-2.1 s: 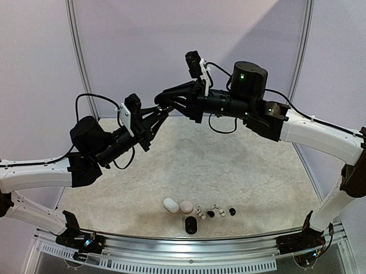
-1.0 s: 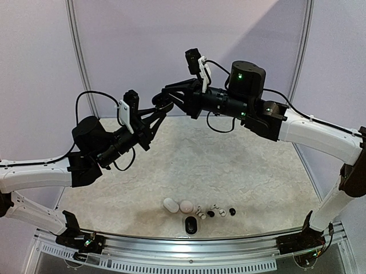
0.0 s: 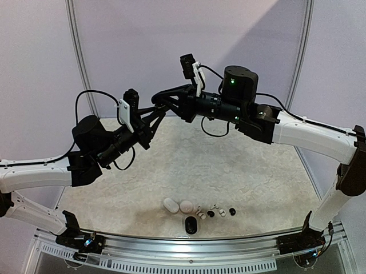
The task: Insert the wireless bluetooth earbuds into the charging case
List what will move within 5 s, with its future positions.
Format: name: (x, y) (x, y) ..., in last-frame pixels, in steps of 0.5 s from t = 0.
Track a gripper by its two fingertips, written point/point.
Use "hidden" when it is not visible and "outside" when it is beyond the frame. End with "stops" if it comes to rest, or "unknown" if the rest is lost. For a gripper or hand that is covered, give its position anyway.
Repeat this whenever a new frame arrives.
small glossy black charging case: (161, 102) (161, 103) (162, 105) (164, 106) (165, 106) (164, 104) (168, 114) (172, 128) (175, 130) (175, 126) (174, 123)
robot's left gripper: (158, 108)/(163, 111) (158, 109)/(162, 112) (158, 110)/(162, 113) (159, 111)/(163, 114) (160, 112)/(164, 114) (158, 109)/(162, 112) (160, 121)/(164, 125) (164, 127)/(167, 133) (166, 128)/(168, 133) (167, 128)/(169, 132) (167, 124)/(170, 130)
robot's right gripper: (158, 97)/(161, 95) (156, 100)/(159, 98) (155, 104)/(161, 99) (156, 105)/(164, 98) (157, 104)/(164, 98) (159, 101)/(166, 94) (172, 78)/(179, 73) (162, 117)/(165, 114) (184, 119)/(191, 106) (180, 135)/(181, 124) (180, 131)/(180, 126)

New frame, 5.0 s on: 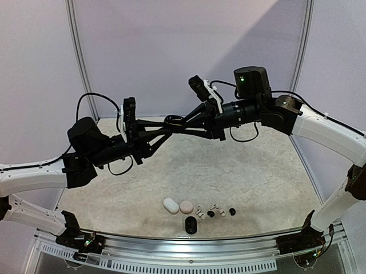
small glossy black charging case: (174, 123) (211, 131) (228, 171) (230, 171) (230, 171) (230, 171) (230, 171) (230, 171) hidden (230, 171) (230, 171)
robot's left gripper: (167, 124)/(170, 130) (155, 127)/(173, 142) (154, 138)/(172, 153) (154, 137)/(172, 153) (153, 142)/(172, 156) (155, 150)/(174, 160) (143, 146)/(162, 153) (123, 162)/(140, 169) (125, 166)/(141, 176) stops
robot's right gripper: (180, 131)/(180, 126) (218, 138)/(220, 137) (232, 170)/(234, 170) (234, 167)/(244, 164) (213, 159)/(226, 143) (207, 148)/(222, 129) (193, 148)/(212, 133) (171, 211)/(196, 202) (173, 223)/(194, 219) (177, 228)/(197, 226) (184, 228)/(194, 226)

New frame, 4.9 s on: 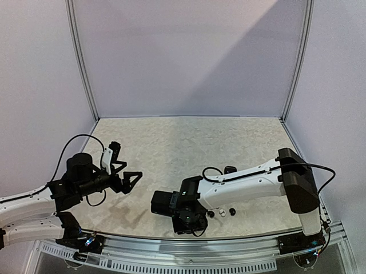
oblong black charging case: (188, 225) hidden hidden hidden hidden (135, 125) (140, 120) (141, 119) (141, 121) (140, 119) (143, 122)
robot's left gripper: (126, 164)/(141, 173) (132, 151)/(139, 160) (135, 140)/(133, 150) (132, 140)/(132, 142) (133, 140)/(132, 142) (138, 116)/(137, 119) (142, 111)/(140, 114) (141, 111)/(139, 114) (141, 118)/(137, 133) (142, 123)/(140, 131) (139, 122)/(138, 125)
robot's right gripper: (184, 229)/(194, 227) (177, 198)/(186, 190) (141, 148)/(147, 134) (130, 153)/(133, 139) (129, 163)/(138, 129) (153, 134)/(170, 111) (148, 132)/(157, 123) (140, 123)/(143, 120) (142, 127)/(145, 122) (144, 125)/(147, 120) (145, 126)/(148, 121)

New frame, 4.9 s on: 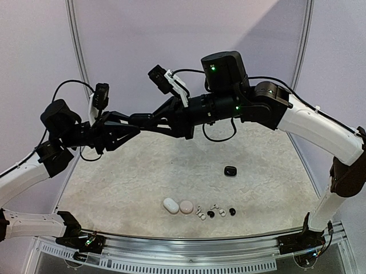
oblong black charging case: (142, 122) (143, 125) (144, 126) (145, 129) (149, 135) (152, 145) (152, 147) (151, 147) (151, 147) (151, 150) (150, 157)
black earbud: (232, 212) (232, 212) (232, 212) (232, 212) (232, 212) (232, 212) (232, 212) (232, 212) (232, 212) (226, 203) (216, 177)
robot's left gripper: (140, 122)/(138, 127) (140, 125)/(139, 129) (140, 126)/(139, 131) (142, 131)/(141, 137) (145, 139)/(144, 144) (148, 148)/(148, 152) (148, 150)/(147, 155) (147, 150)/(147, 155) (147, 150)/(147, 155) (147, 150)/(146, 155) (147, 158)/(146, 164)
robot's right gripper: (145, 127)/(148, 122) (143, 126)/(152, 114) (146, 127)/(154, 117) (148, 124)/(156, 117) (151, 130)/(161, 121) (186, 109)/(196, 107) (242, 199)/(248, 198) (235, 204)/(242, 204) (232, 212)/(238, 212) (229, 213)/(231, 212) (218, 184)/(219, 184)

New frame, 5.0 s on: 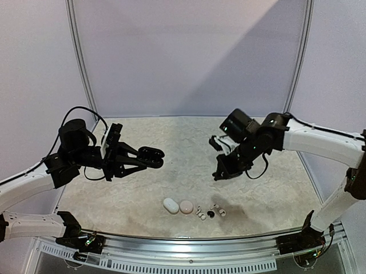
oblong black charging case: (150, 158) (153, 167) (155, 168) (154, 165) (153, 162) (153, 162) (153, 162) (153, 160) (154, 158) (154, 153) (152, 152)
black earbud: (215, 175) (174, 136) (149, 150) (146, 157) hidden hidden hidden hidden hidden (149, 152) (146, 152)
robot's left gripper: (147, 159)/(146, 165) (149, 167)/(147, 174) (151, 168)/(149, 175) (150, 166)/(148, 173) (150, 161)/(148, 169) (150, 162)/(148, 169) (150, 162)/(148, 169) (150, 161)/(149, 168) (151, 158)/(150, 164) (150, 155)/(150, 160) (147, 155)/(146, 160)
robot's right gripper: (216, 179)/(217, 179) (177, 142)/(178, 141) (153, 156)/(153, 154) (153, 164)/(153, 162) (162, 168)/(163, 166) (165, 167)/(165, 165) (164, 166)/(164, 164) (164, 167)/(166, 160) (160, 164)/(164, 152) (213, 135)/(221, 132) (216, 201)/(221, 200)

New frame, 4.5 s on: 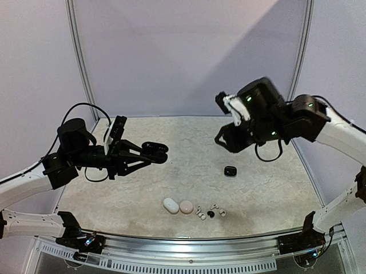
oblong black charging case: (154, 152) (152, 152) (149, 152) (149, 152) (149, 152) (149, 152) (148, 153) (148, 153) (148, 154) (149, 158) (149, 164)
black earbud: (149, 152) (146, 152) (143, 152) (143, 152) (143, 152) (143, 152) (143, 152) (143, 153) (142, 153) (143, 157) (144, 162)
black earbud: (211, 214) (211, 214) (211, 214) (211, 214) (210, 214) (210, 214) (210, 213) (210, 213) (209, 212) (195, 168) (182, 123)
robot's left gripper: (150, 155)/(149, 159) (147, 155)/(146, 160) (144, 154)/(144, 159) (144, 154)/(144, 159) (144, 154)/(144, 160) (144, 154)/(144, 160) (144, 154)/(143, 159) (144, 155)/(143, 160) (144, 155)/(143, 160) (144, 159)/(143, 164) (145, 165)/(143, 172)
robot's right gripper: (215, 142)/(222, 139) (215, 202)/(220, 201) (210, 210)/(214, 209) (211, 213)/(214, 212) (208, 214)/(213, 213) (208, 215)/(211, 214) (208, 213)/(213, 211) (208, 211)/(210, 210) (209, 211)/(210, 211) (204, 181)/(205, 180) (134, 136)/(135, 135)

